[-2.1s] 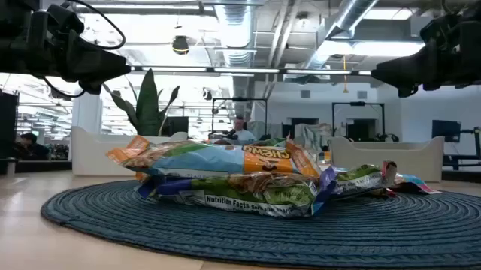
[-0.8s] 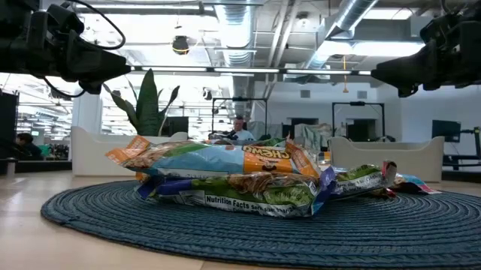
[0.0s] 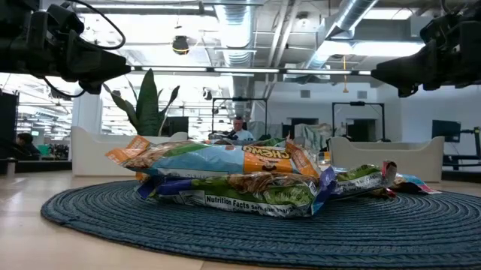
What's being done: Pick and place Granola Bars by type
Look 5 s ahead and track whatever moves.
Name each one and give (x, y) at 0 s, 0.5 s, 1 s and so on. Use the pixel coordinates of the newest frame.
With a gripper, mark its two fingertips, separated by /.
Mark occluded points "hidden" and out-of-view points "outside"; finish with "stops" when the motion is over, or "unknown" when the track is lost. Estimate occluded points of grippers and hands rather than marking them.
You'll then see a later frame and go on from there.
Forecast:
robot's left gripper: (130, 70)/(126, 64) (130, 70)/(126, 64) (130, 70)/(126, 64) (130, 70)/(126, 64) (130, 70)/(126, 64) (130, 70)/(126, 64) (130, 70)/(126, 64) (130, 70)/(126, 64) (130, 69)/(126, 63) (131, 53)/(126, 47) outside
robot's right gripper: (376, 70)/(371, 74) (376, 70)/(371, 74) (376, 70)/(371, 74) (376, 70)/(371, 74) (376, 70)/(371, 74) (376, 70)/(371, 74) (376, 70)/(371, 74) (376, 70)/(371, 74) (376, 70)/(371, 74) (378, 34)/(373, 41) outside

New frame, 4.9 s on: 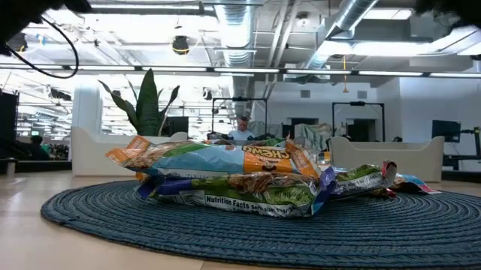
orange and blue granola bar: (179, 172) (179, 172) (179, 172) (179, 172) (179, 172) (179, 172) (179, 172) (179, 172) (179, 172) (165, 173) (164, 173)
orange and blue Chewy bar: (214, 160) (214, 160) (214, 160) (214, 160) (214, 160) (214, 160) (214, 160) (214, 160) (214, 160) (207, 160) (204, 160)
dark blue woven placemat: (277, 221) (277, 221) (277, 221) (277, 221) (277, 221) (277, 221) (277, 221) (277, 221) (277, 221) (267, 224) (264, 224)
robot's left gripper: outside outside (162, 24)/(150, 21) (152, 41)/(145, 46) (152, 44)/(144, 49) stops
robot's right gripper: outside outside (320, 43)/(317, 50) (338, 109)/(340, 113) (346, 137)/(351, 144) (362, 167)/(367, 170) (362, 167)/(367, 172) (363, 168)/(368, 173) (365, 169)/(368, 173) (363, 188)/(364, 186) (360, 182)/(360, 181)

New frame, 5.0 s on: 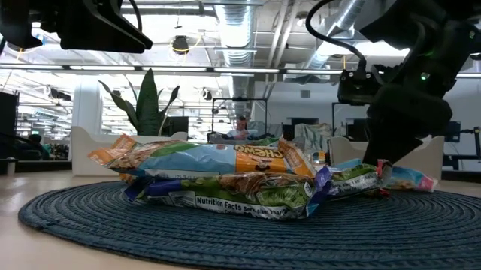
blue and red granola bar: (378, 175) (355, 132) (272, 93) (258, 130) hidden hidden hidden hidden hidden hidden hidden
orange and blue granola bar: (164, 173) (164, 173) (164, 173) (164, 173) (164, 173) (164, 173) (164, 173) (162, 173) (157, 173) (152, 172) (149, 147)
robot's left gripper: (151, 45)/(144, 49) (151, 45)/(144, 49) (156, 49)/(150, 53) (158, 52)/(153, 56) (156, 55)/(149, 56) (173, 102)/(161, 107) (197, 136)/(186, 140) (185, 148)/(172, 153) (168, 166)/(154, 170) (158, 174)/(148, 179) (156, 175)/(152, 177)
robot's right gripper: (360, 182)/(360, 181) (334, 133)/(334, 133) (264, 95)/(265, 95) (252, 129)/(254, 128) (259, 101)/(262, 99) (334, 75)/(319, 80) (405, 72)/(375, 79) (390, 110)/(367, 111) (377, 150)/(357, 144) (368, 158)/(350, 151) (368, 158)/(351, 151)

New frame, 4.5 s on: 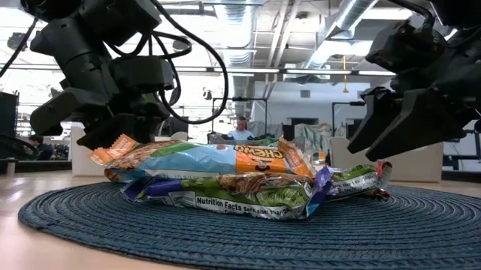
orange and blue granola bar: (152, 172) (149, 147) (146, 121) (141, 104) (129, 115) hidden hidden hidden hidden hidden hidden
robot's left gripper: (158, 174)/(148, 179) (156, 175)/(152, 177) (174, 122)/(171, 124) (129, 103)/(129, 106) (121, 104)/(121, 112) (140, 87)/(143, 99) (139, 83)/(135, 94) (141, 77)/(135, 88) (145, 78)/(140, 90) (143, 82)/(137, 93) (143, 82)/(137, 93)
robot's right gripper: (368, 158)/(350, 151) (368, 158)/(351, 151) (368, 158)/(351, 151) (368, 158)/(351, 151) (367, 156)/(350, 150) (347, 133)/(331, 131) (314, 134)/(315, 142) (314, 109)/(305, 116) (305, 94)/(283, 98) (274, 149)/(257, 140) (271, 157)/(260, 150)

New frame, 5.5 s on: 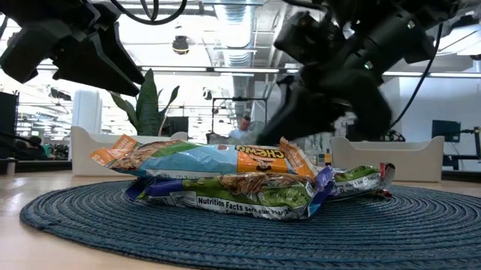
blue and brown granola bar: (232, 146) (156, 116) (139, 144) (121, 172) (119, 176) stops
blue granola bar: hidden hidden hidden hidden hidden hidden (247, 99) (254, 126) hidden hidden hidden
robot's left gripper: (143, 82)/(136, 93) (144, 78)/(138, 90) (134, 82)/(128, 94) (133, 82)/(127, 93) (134, 80)/(129, 92) (134, 79)/(129, 91) (135, 79)/(130, 91) (136, 80)/(131, 91) (132, 88)/(127, 98) (125, 117)/(114, 123) (147, 140)/(140, 141)
robot's right gripper: (259, 143)/(258, 143) (201, 119)/(201, 118) (182, 132)/(180, 129) (253, 172)/(246, 164) (253, 174)/(251, 170) (248, 165)/(248, 165) (255, 102)/(256, 101) (263, 136)/(264, 136) (254, 119)/(260, 117) (270, 85)/(272, 84) (313, 54)/(307, 58)

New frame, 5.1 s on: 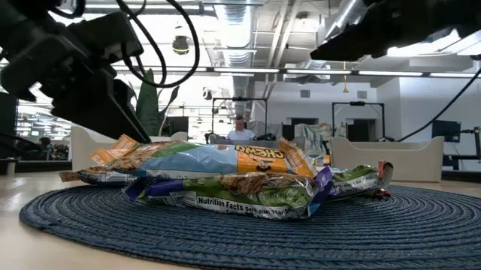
blue and brown granola bar: (117, 176) (120, 176) (131, 165) hidden hidden hidden hidden hidden hidden hidden hidden
yellow and brown granola bar: hidden hidden hidden hidden hidden hidden hidden hidden (254, 147) (290, 126) (350, 92)
robot's left gripper: (148, 143)/(140, 144) (144, 177)/(134, 180) (144, 175)/(140, 177) (174, 103)/(174, 106) (131, 101)/(132, 106) (129, 97)/(132, 109) (142, 79)/(147, 90) (141, 71)/(146, 82) (141, 71)/(146, 82) (140, 73)/(144, 84) (139, 75)/(143, 86)
robot's right gripper: (319, 51)/(311, 55) (324, 47)/(315, 50) (323, 48)/(315, 51) (323, 51)/(315, 54) (330, 67)/(322, 73) (322, 117)/(316, 119) (295, 148)/(286, 144) (283, 188)/(272, 182) (280, 182)/(277, 180) (274, 115)/(273, 114) (356, 87)/(357, 85)

